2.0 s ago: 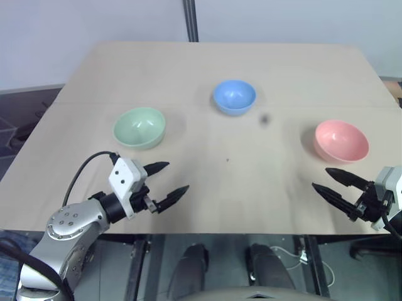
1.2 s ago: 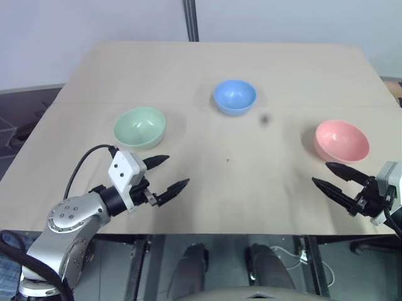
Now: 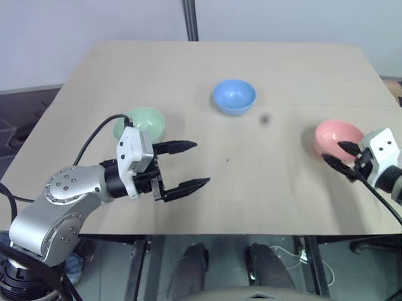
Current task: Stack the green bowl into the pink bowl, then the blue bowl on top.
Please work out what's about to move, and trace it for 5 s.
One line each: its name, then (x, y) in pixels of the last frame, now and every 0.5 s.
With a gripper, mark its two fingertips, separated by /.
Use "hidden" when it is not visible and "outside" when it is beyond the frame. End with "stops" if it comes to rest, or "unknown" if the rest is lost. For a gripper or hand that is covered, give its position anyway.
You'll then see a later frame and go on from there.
pink bowl: (341, 142) (342, 142) (312, 143) (274, 145) (244, 146) stops
green bowl: (139, 128) (139, 128) (139, 128) (139, 128) (139, 128) (139, 128) (139, 128) (139, 128) (139, 128) (131, 122) (190, 117)
left gripper: (197, 144)/(210, 179) (201, 146)/(213, 182) (201, 147)/(214, 181) (201, 147)/(214, 181) (202, 146)/(214, 179) (191, 142)/(205, 172) (163, 135)/(178, 163) (141, 133)/(153, 157) (142, 137)/(151, 154) (142, 138)/(148, 143) (191, 135)/(196, 143)
right gripper: (337, 143)/(322, 154) (327, 145)/(307, 159) (300, 149)/(285, 161) (267, 153)/(256, 164) (240, 152)/(235, 166) (285, 149)/(277, 169) (320, 140)/(310, 168) (329, 130)/(319, 162) (330, 127)/(318, 159) (331, 131)/(319, 162) (334, 127)/(321, 160)

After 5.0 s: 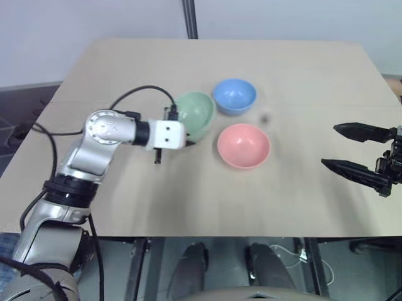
pink bowl: (244, 146) (244, 146) (246, 147) (245, 130) (241, 135) (240, 139) (239, 137) (236, 135) stops
green bowl: (190, 117) (244, 127) (247, 144) (247, 125) (242, 130) (240, 134) (239, 133) (236, 130) stops
blue bowl: (234, 97) (234, 97) (234, 97) (234, 97) (236, 97) (237, 96) (238, 89) (233, 86) (238, 70) (249, 71) (237, 111)
left gripper: (191, 135)/(196, 143) (232, 148)/(232, 154) (244, 144)/(231, 162) (227, 86)/(221, 108) (226, 88)/(222, 109) (233, 94)/(227, 107) (231, 102)/(229, 109) (225, 102)/(224, 107) (229, 87)/(227, 93) (232, 88)/(231, 93) (216, 124)/(214, 132)
right gripper: (334, 127)/(321, 160) (332, 125)/(320, 158) (332, 126)/(320, 160) (329, 121)/(317, 156) (328, 116)/(316, 152) (329, 116)/(316, 152) (331, 117)/(317, 151) (332, 116)/(317, 150) (344, 114)/(328, 149) (349, 117)/(332, 150) (350, 119)/(333, 152)

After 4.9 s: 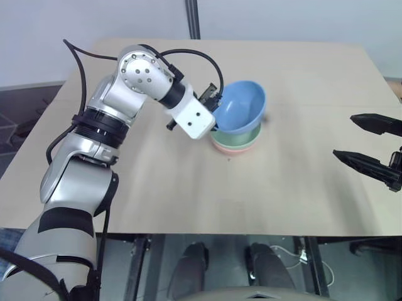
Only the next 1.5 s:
blue bowl: (237, 108) (233, 122) stops
left gripper: (217, 125)/(216, 130) (210, 123)/(204, 140) (157, 117)/(161, 137) (142, 120)/(150, 138)
right gripper: (350, 117)/(333, 151) (349, 126)/(332, 158) (346, 131)/(330, 161) (341, 130)/(327, 160)

